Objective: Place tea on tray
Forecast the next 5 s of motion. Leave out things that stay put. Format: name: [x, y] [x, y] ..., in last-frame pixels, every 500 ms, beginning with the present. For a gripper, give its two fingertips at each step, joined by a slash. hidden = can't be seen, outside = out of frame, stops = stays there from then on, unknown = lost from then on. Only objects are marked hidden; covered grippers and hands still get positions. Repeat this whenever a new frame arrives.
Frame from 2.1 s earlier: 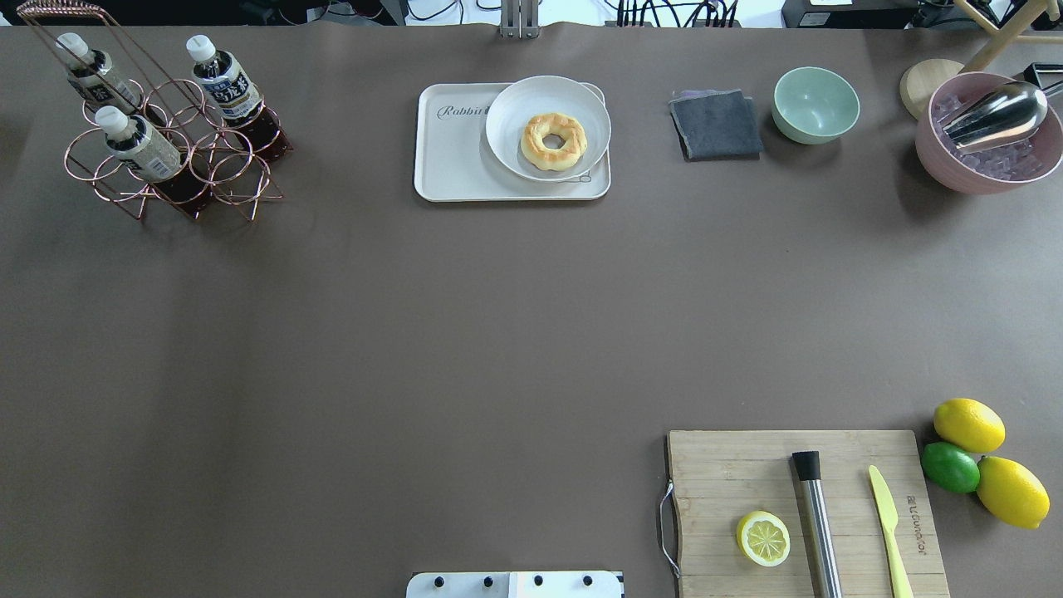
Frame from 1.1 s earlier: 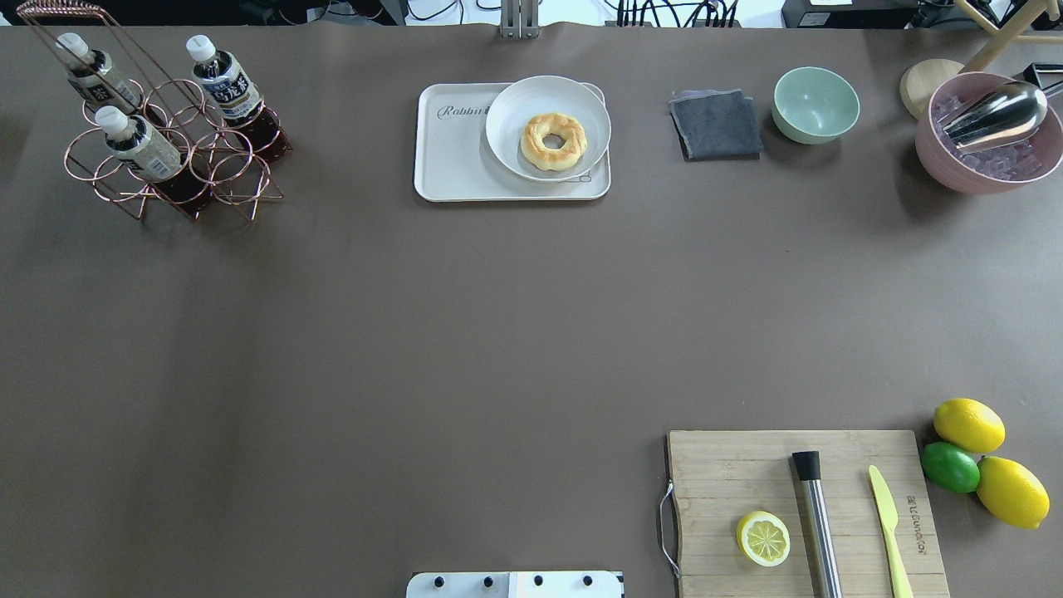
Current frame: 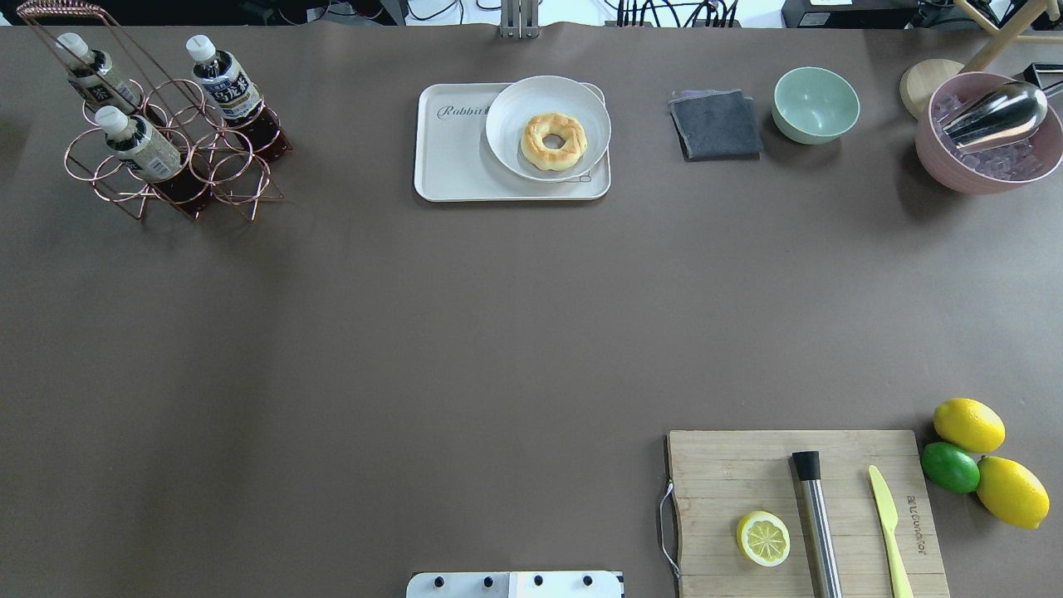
robot's left gripper: outside outside outside outside outside/[22, 150] [21, 114]/[85, 125] [62, 110]/[128, 117] [60, 101]/[122, 110] [77, 109]/[131, 117] [93, 117]/[141, 124] [101, 116]/[143, 123]
robot's right gripper: outside outside outside outside [969, 186]/[1032, 161] [874, 195]/[933, 173] [867, 196]/[925, 174] stops

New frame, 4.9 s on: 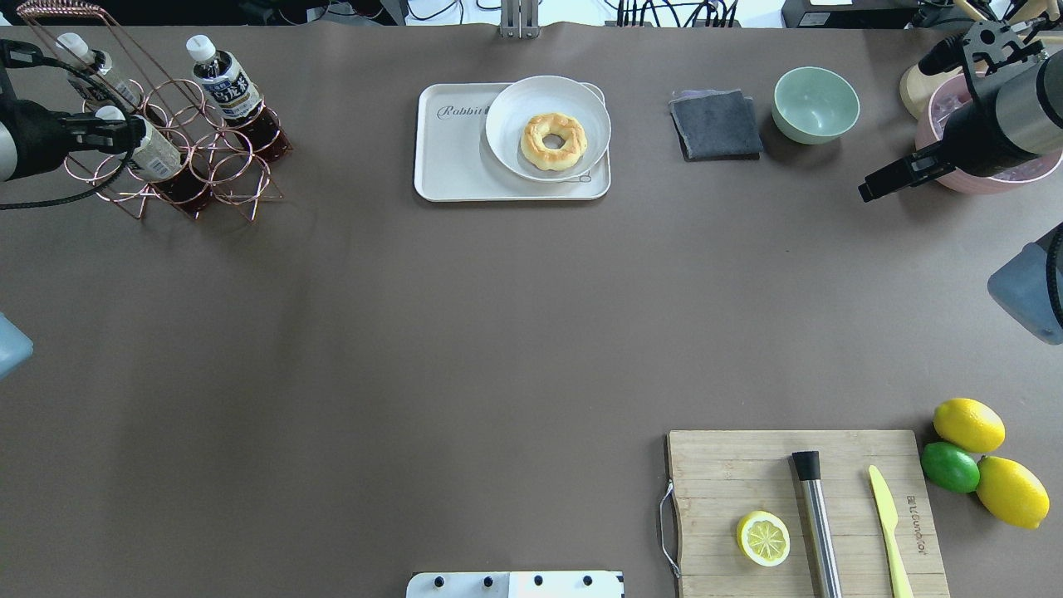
dark tea bottle with white cap: [158, 163] [158, 161] [145, 146] [104, 114] [74, 100] [182, 137] [364, 209] [444, 258] [492, 293] [494, 303] [492, 306]
robot's left gripper: [99, 117]/[142, 124] [109, 113]/[140, 118] [96, 93]/[121, 99] [34, 46]/[60, 51] outside/[10, 15] [123, 50]/[152, 54] [328, 139]/[357, 144] [432, 214]/[460, 219] [474, 252]/[501, 257] [478, 262]/[506, 267] [478, 266]/[505, 271]
robot's right gripper: [863, 194]/[922, 171] [863, 194]/[922, 171] [863, 193]/[922, 170] [863, 193]/[922, 170] [863, 192]/[922, 170] [847, 178]/[905, 154] [801, 162]/[857, 135] [791, 163]/[847, 135] stops

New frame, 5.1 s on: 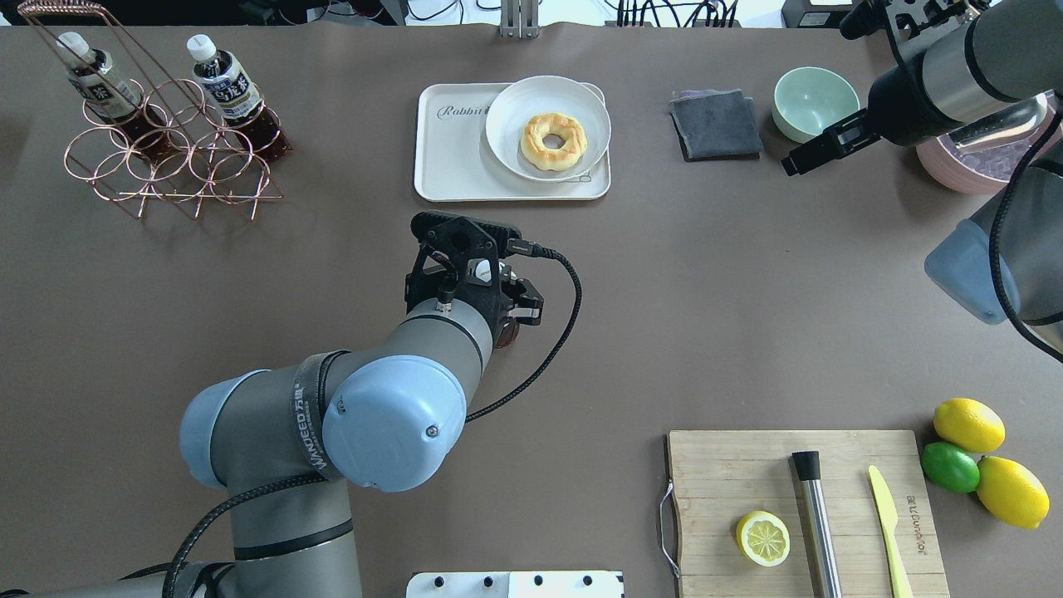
dark tea bottle with white cap: [492, 306] [485, 306] [485, 306] [485, 306] [485, 306] [485, 306] hidden hidden hidden [478, 252] [463, 188]
robot's left gripper: [477, 266]/[504, 271] [465, 263]/[513, 273] [414, 223]/[492, 236] [237, 163]/[313, 178] outside/[49, 183] outside outside outside outside outside outside
robot's right gripper: [786, 167]/[842, 139] [785, 167]/[840, 138] [765, 160]/[822, 133] [645, 164]/[707, 141] [517, 216]/[587, 188] [453, 269]/[526, 239] [449, 282]/[516, 254] [446, 276]/[498, 255] [456, 264]/[481, 254] [461, 199]/[488, 191] [443, 130]/[469, 124]

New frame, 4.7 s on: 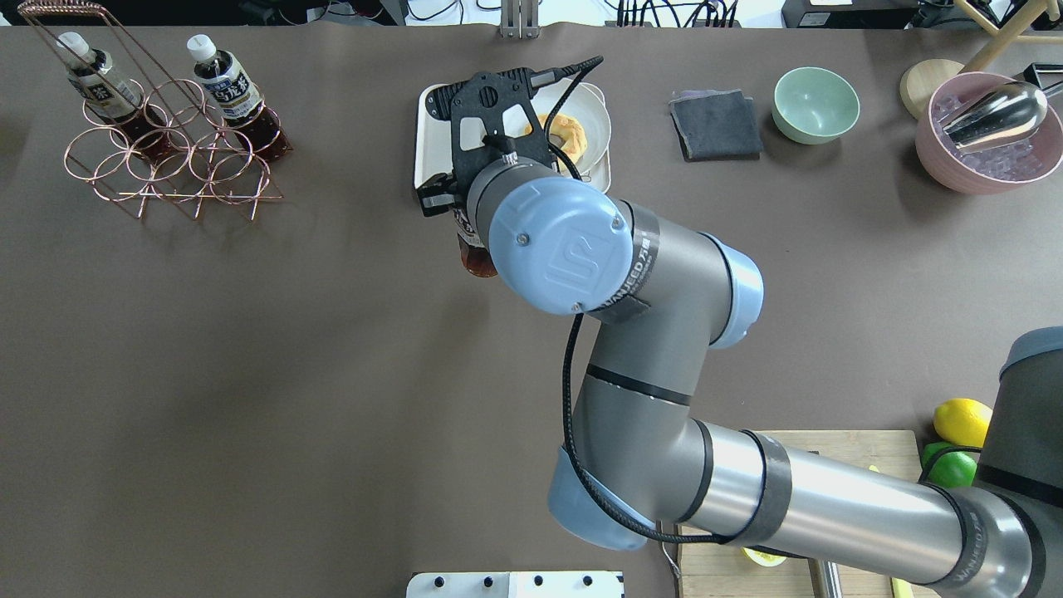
dark tea bottle with white cap: [477, 228] [456, 170] [446, 138] [443, 122] [446, 115] stops
robot's right gripper: [461, 174]/[488, 166] [435, 115]/[460, 110] [418, 71]/[442, 67] [425, 58]/[447, 54] [421, 55]/[448, 51] [389, 39]/[455, 29] [486, 44]/[555, 38] [723, 96]/[791, 96] [973, 199]/[1045, 185] outside outside

